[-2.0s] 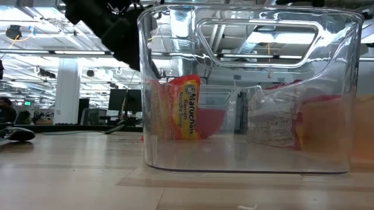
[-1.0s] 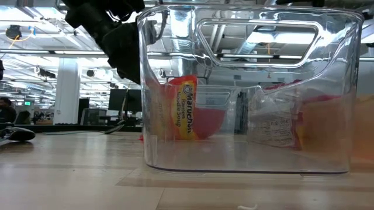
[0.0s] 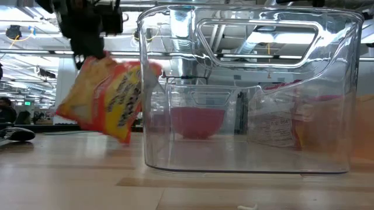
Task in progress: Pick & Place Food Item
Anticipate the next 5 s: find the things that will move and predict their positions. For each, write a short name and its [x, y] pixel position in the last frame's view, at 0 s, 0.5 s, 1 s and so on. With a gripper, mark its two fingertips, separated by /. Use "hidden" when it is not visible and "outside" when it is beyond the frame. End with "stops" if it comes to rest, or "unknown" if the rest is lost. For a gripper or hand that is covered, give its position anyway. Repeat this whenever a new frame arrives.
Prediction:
Maruchan ramen packet: [108, 96] [109, 120] [118, 126] [123, 129] [123, 129] [123, 129] [123, 129] [123, 129] [126, 124] [138, 60] [172, 52]
robot's left gripper: [102, 62]/[102, 62] [102, 100]/[102, 100] [103, 106]/[107, 103] [126, 91]/[126, 83] [125, 118]/[125, 116] [124, 121]/[125, 120] [124, 123]/[124, 122] [126, 125]/[126, 124] [130, 111]/[130, 111] [145, 50]/[145, 50] [174, 44]/[174, 44]

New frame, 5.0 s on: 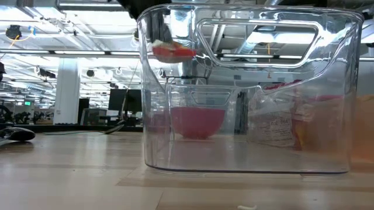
Maruchan ramen packet: [172, 52] [178, 68] [185, 84] [187, 96] [186, 101] [186, 102] hidden hidden hidden hidden hidden
robot's left gripper: [174, 44]/[174, 44] [190, 54]/[190, 54] [189, 76]/[189, 76] [184, 87]/[184, 87] [183, 92]/[183, 92] [182, 94]/[182, 92] [187, 76]/[187, 74] [164, 42]/[164, 36] [137, 36]/[136, 28] stops
robot's right gripper: outside/[280, 8] outside/[279, 11] [272, 2]/[278, 16] [270, 4]/[278, 18] [270, 6]/[278, 20] stops

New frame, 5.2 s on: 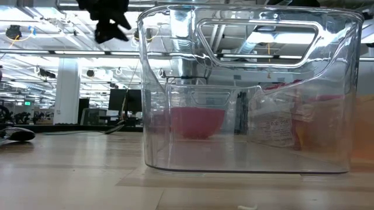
teal-handled metal spoon: [88, 131] [88, 131] [88, 131] [88, 131] [88, 131] [88, 130] [88, 122] [89, 114] hidden hidden hidden
robot's left gripper: [127, 41]/[129, 30] [86, 54]/[95, 46] [90, 73]/[100, 69] [86, 103]/[92, 102] [90, 120]/[94, 120] [88, 134]/[91, 135] [91, 135]/[92, 135] [95, 123]/[95, 123] [101, 94]/[101, 94] [131, 35]/[131, 34] outside

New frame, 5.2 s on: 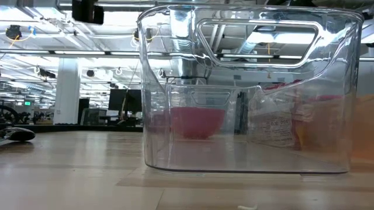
teal-handled metal spoon: hidden hidden hidden hidden [236, 32] [215, 50] [212, 78] [215, 107] [217, 136] [221, 148] [221, 148]
robot's left gripper: outside outside outside outside [242, 36]/[242, 35] [226, 58]/[226, 57] [222, 62]/[223, 61] [222, 62]/[223, 61] [219, 65]/[226, 57] [231, 52]/[238, 42] outside
robot's right gripper: [265, 13]/[273, 25] [270, 7]/[274, 21] [272, 3]/[276, 18] stops

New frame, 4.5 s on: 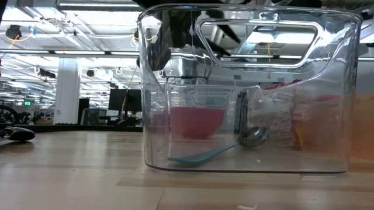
teal-handled metal spoon: [13, 135] [13, 135] [13, 135] [13, 135] [13, 135] [13, 135] [13, 135] [13, 135] [13, 136] [27, 138] [41, 140]
robot's left gripper: [231, 52]/[238, 42] outside outside outside outside [37, 33]/outside outside [7, 100]/outside outside outside [30, 76]/outside
robot's right gripper: [274, 4]/[277, 19] [274, 4]/[277, 19] [275, 4]/[278, 19] [276, 1]/[278, 17] outside/[266, 0] outside outside outside outside outside outside

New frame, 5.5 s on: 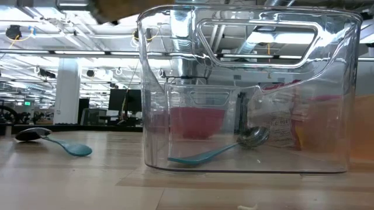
yellow-brown food package: [126, 6] [158, 2] [164, 1] [164, 0] hidden hidden hidden hidden hidden hidden hidden
robot's left gripper: [119, 21]/outside [160, 9]/outside [165, 4]/outside outside outside outside outside [160, 13]/outside [139, 25]/outside stops
robot's right gripper: outside outside outside outside outside outside outside outside outside/[292, 3] outside outside

